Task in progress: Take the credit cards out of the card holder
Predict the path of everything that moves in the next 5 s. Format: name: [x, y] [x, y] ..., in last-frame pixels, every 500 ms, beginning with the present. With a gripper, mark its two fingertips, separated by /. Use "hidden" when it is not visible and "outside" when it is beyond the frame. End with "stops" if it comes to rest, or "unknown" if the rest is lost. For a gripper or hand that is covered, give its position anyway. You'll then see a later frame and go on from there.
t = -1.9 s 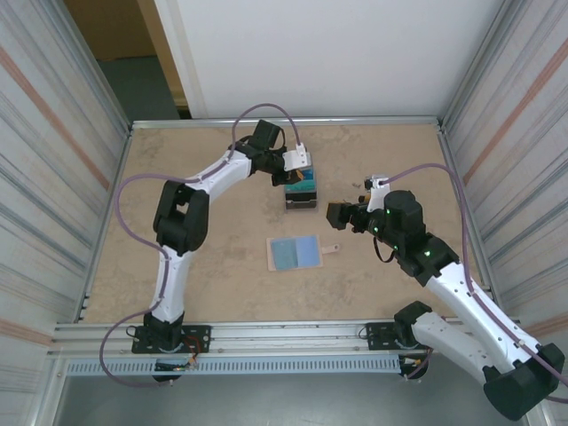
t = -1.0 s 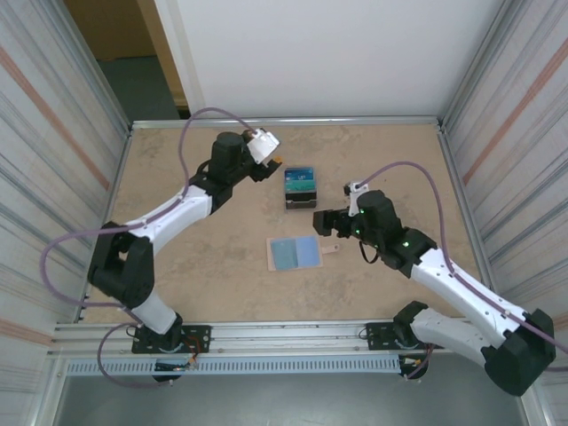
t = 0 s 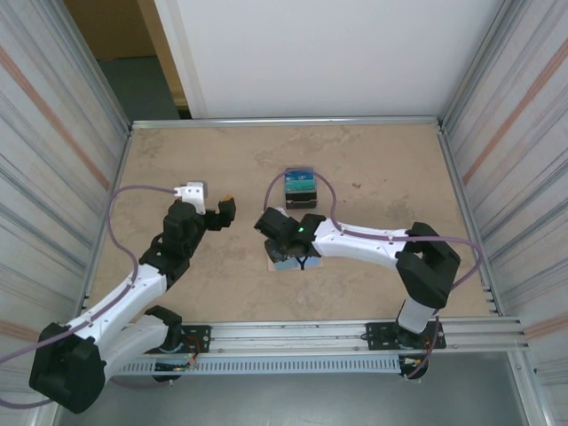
robot's left gripper: [197, 196]/[228, 197] [198, 202]/[229, 203] [203, 205]/[233, 207] [206, 203]/[236, 205] [208, 200]/[238, 202] [217, 199]/[248, 205] [232, 206]/[262, 218] [239, 217]/[267, 231] [244, 229]/[270, 243] [242, 234]/[267, 246] [240, 240]/[264, 252]
robot's right gripper: [275, 247]/[287, 241] [276, 257]/[289, 251] [274, 257]/[289, 251] [276, 256]/[290, 252] [282, 252]/[291, 250] [296, 249]/[307, 247] [311, 246]/[323, 245] [312, 235]/[323, 236] [297, 244]/[302, 245] [293, 252]/[297, 252] [289, 256]/[293, 256]

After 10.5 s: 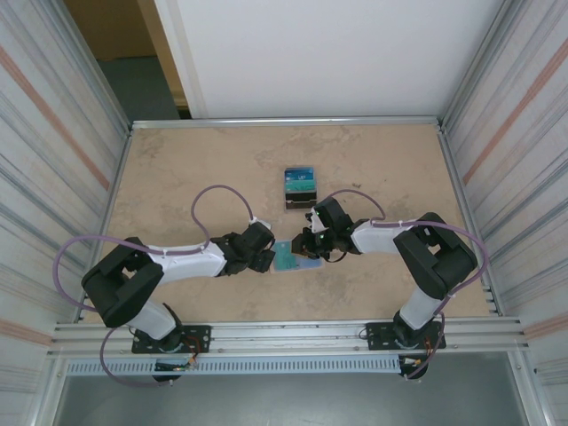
robot's left gripper: [242, 243]/[267, 254] [243, 243]/[267, 254] [243, 242]/[267, 254] [243, 242]/[267, 254] [243, 242]/[267, 254] [243, 242]/[267, 254] [245, 231]/[273, 244] [249, 232]/[276, 247] stops

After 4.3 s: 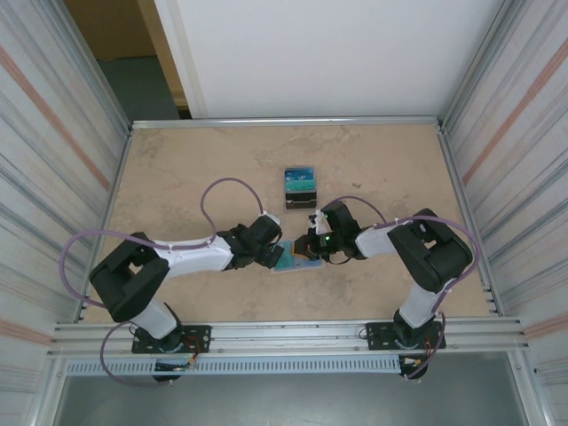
teal credit card: [284, 256] [286, 255] [287, 254] [289, 254] [290, 254] [293, 254] [297, 253] [298, 254] [298, 253] [297, 252] [304, 245]
robot's left gripper: [249, 234]/[275, 249] [251, 234]/[277, 249] [250, 235]/[275, 250] [250, 235]/[275, 250] [250, 235]/[275, 250] [250, 235]/[275, 250] [250, 229]/[276, 245] [263, 228]/[286, 248] [263, 228]/[286, 248] [264, 229]/[287, 249] [260, 225]/[284, 245]
robot's right gripper: [292, 250]/[292, 251] [294, 249]/[295, 250] [298, 248]/[298, 249] [298, 246]/[299, 247] [299, 246]/[299, 246] [303, 248]/[303, 248] [306, 249]/[306, 249] [306, 249]/[306, 249] [308, 248]/[309, 249] [298, 247]/[301, 249] [309, 241]/[309, 241]

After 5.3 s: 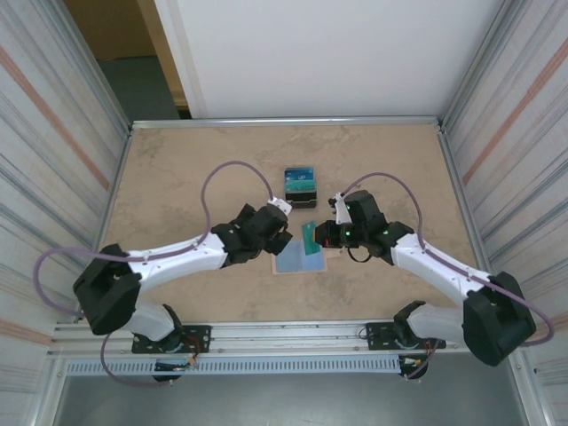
teal credit card: [311, 238] [302, 222] [292, 223] [289, 220] [284, 206] [287, 207] [292, 211] [296, 215] [299, 219] [300, 223] [294, 200]
robot's left gripper: [255, 212]/[282, 231] [250, 189]/[275, 204] [280, 197]/[289, 219] [289, 219]/[289, 220] [276, 205]/[277, 205] [282, 198]/[282, 198] [280, 199]/[283, 202] [273, 186]/[281, 202] [297, 205]/[298, 222] [306, 218]/[306, 222] [296, 199]/[296, 199]
robot's right gripper: [314, 234]/[314, 234] [306, 218]/[306, 218] [295, 218]/[295, 218] [295, 222]/[298, 217] [307, 215]/[320, 209] [290, 216]/[297, 209] [290, 209]/[290, 209] [297, 217]/[297, 217] [302, 228]/[303, 228] [303, 229]/[303, 229] [311, 225]/[324, 211]

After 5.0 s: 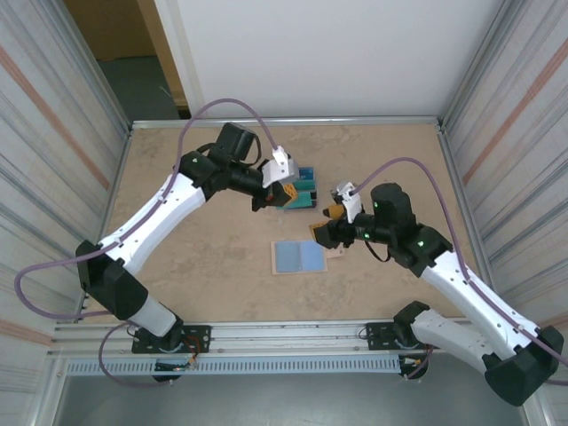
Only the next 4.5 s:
teal credit card: [294, 200] [300, 181] stops
robot's left gripper: [296, 198]/[296, 199] [303, 176]/[303, 177] [303, 177]/[303, 178] [306, 176]/[306, 177] [304, 173]/[305, 178] [295, 163]/[299, 175] [248, 166]/[273, 186] [211, 191]/[243, 195] [208, 201]/[239, 203] [208, 202]/[239, 204]
robot's right gripper: [311, 225]/[324, 211] [338, 200]/[369, 193] [348, 197]/[381, 198] [349, 197]/[381, 198] [348, 197]/[380, 198] [340, 203]/[368, 203] [307, 226]/[332, 223] [282, 249]/[300, 243] [276, 260]/[292, 253] [277, 263]/[293, 257]

